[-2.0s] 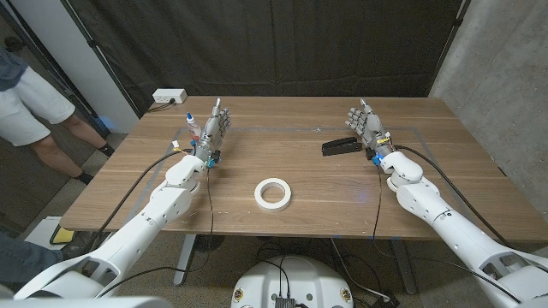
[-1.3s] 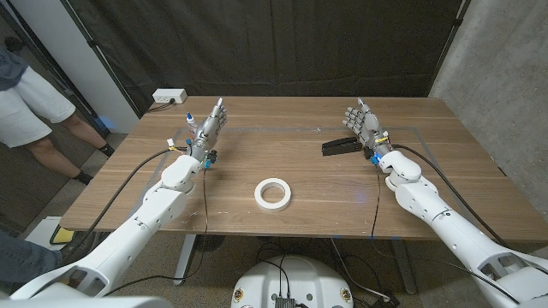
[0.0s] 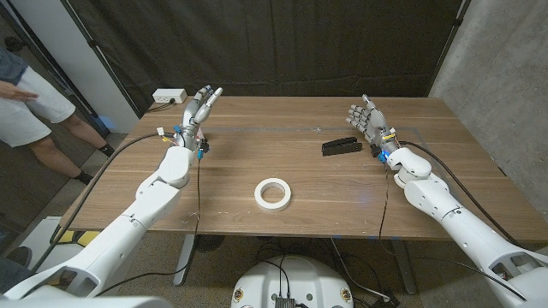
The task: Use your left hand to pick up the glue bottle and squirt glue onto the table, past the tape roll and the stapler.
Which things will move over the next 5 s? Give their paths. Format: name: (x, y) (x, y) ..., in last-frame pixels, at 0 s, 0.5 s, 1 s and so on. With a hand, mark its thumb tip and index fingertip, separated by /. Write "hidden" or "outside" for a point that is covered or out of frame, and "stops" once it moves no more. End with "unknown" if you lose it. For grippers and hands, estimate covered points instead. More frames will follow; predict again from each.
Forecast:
left robot hand: (221, 89)/(209, 87) (210, 89)/(197, 85) (188, 89)/(173, 85) (170, 93)/(151, 87) (165, 102)/(143, 96) (168, 112)/(146, 106) (176, 120)/(154, 112) (184, 127)/(163, 115) (188, 131)/(168, 118) (193, 134)/(173, 122) (200, 136)/(180, 125)
right robot hand: (364, 96)/(352, 107) (364, 93)/(351, 104) (360, 95)/(349, 106) (356, 98)/(346, 108) (353, 100)/(344, 111) (351, 101)/(342, 112) (351, 101)/(342, 112) (354, 104)/(345, 114) stops

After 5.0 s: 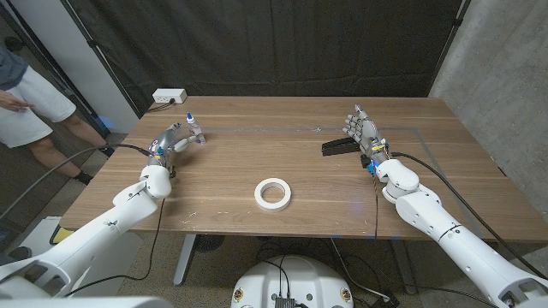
glue bottle with blue cap: (196, 130) (196, 130) (197, 129) (200, 128) (205, 127) stops
left robot hand: (200, 136)/(180, 125) (206, 133)/(185, 124) (211, 132)/(190, 124) (216, 131)/(195, 123) (218, 130)/(201, 122) (213, 135)/(204, 122) (211, 133)/(205, 122) (210, 133)/(201, 123) (211, 136)/(203, 127) (214, 133)/(206, 126) (216, 131)/(209, 124)

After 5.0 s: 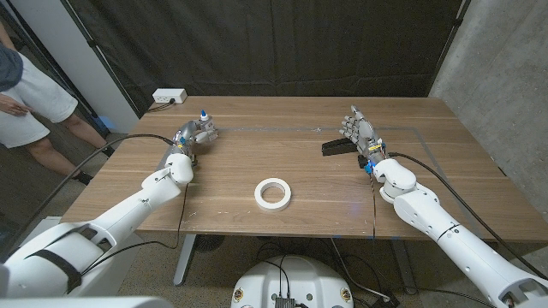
glue bottle with blue cap: (207, 126) (209, 127) (205, 122) (200, 114) (201, 107) (202, 104) (204, 103) (208, 102) (213, 102) (217, 107) (221, 113)
left robot hand: (216, 131)/(209, 124) (217, 129)/(212, 123) (212, 125)/(208, 116) (208, 118)/(204, 108) (209, 111)/(205, 101) (209, 110)/(206, 98) (211, 107)/(205, 94) (214, 106)/(211, 93) (218, 108)/(217, 92) (220, 113)/(221, 98) (223, 117)/(225, 103)
right robot hand: (353, 106)/(345, 117) (354, 106)/(346, 117) (353, 105)/(345, 117) (355, 103)/(347, 114) (360, 102)/(350, 112) (360, 102)/(349, 112) (360, 104)/(350, 113) (361, 104)/(349, 114) (365, 107)/(352, 115) stops

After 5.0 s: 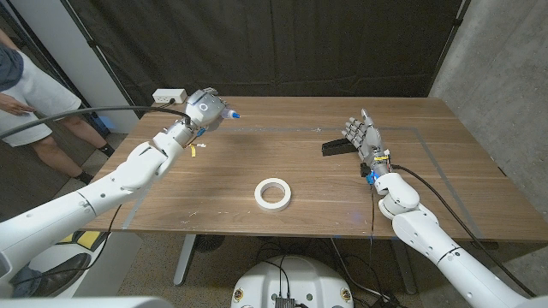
glue bottle with blue cap: (221, 113) (224, 118) (227, 123) (229, 127) (230, 130) (232, 131) (234, 132) (233, 130) (230, 128) (226, 123) (218, 113)
left robot hand: (223, 117)/(225, 103) (223, 123)/(229, 109) (224, 128)/(233, 115) (225, 131)/(236, 120) (226, 134)/(237, 124) (228, 136)/(239, 126) (229, 136)/(240, 126) (228, 134)/(239, 124) (225, 133)/(237, 122) (224, 128)/(232, 115) (220, 118)/(223, 106)

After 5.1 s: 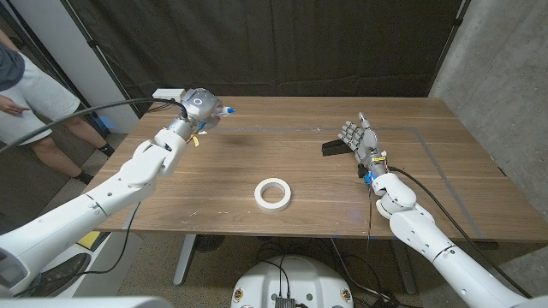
glue bottle with blue cap: (217, 111) (204, 108) (188, 106) (177, 111) (175, 114) (176, 119) (179, 125) (181, 130) (183, 132) stops
left robot hand: (219, 116)/(221, 104) (210, 115)/(206, 102) (197, 113)/(190, 103) (188, 116)/(182, 108) (185, 120)/(180, 112) (185, 124)/(181, 116) (188, 127)/(183, 121) (189, 131)/(185, 124) (190, 133)/(187, 125) stops
right robot hand: (360, 113)/(347, 122) (357, 107)/(344, 118) (354, 105)/(342, 117) (346, 106)/(335, 118) (344, 108)/(334, 120) (343, 110)/(333, 122) stops

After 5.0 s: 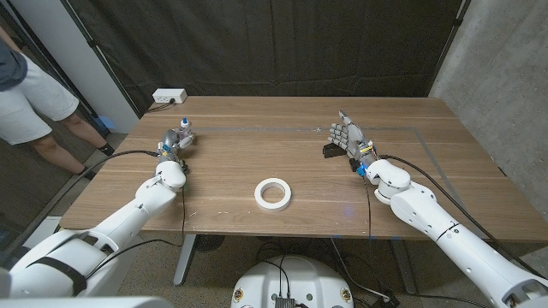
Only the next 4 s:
glue bottle with blue cap: (187, 133) (191, 132) (195, 131) stops
left robot hand: (193, 135)/(189, 127) (198, 133)/(193, 127) (203, 130)/(196, 127) (204, 127)/(196, 125) (199, 125)/(191, 123) (196, 114)/(187, 111) (195, 97)/(185, 93) (203, 81)/(194, 78) (220, 76)/(214, 78)
right robot hand: (340, 111)/(332, 125) (340, 111)/(332, 125) (339, 110)/(332, 124) (339, 110)/(332, 124) (338, 110)/(332, 123) (342, 110)/(334, 123) (348, 110)/(339, 123) (357, 106)/(346, 118) (371, 99)/(356, 109)

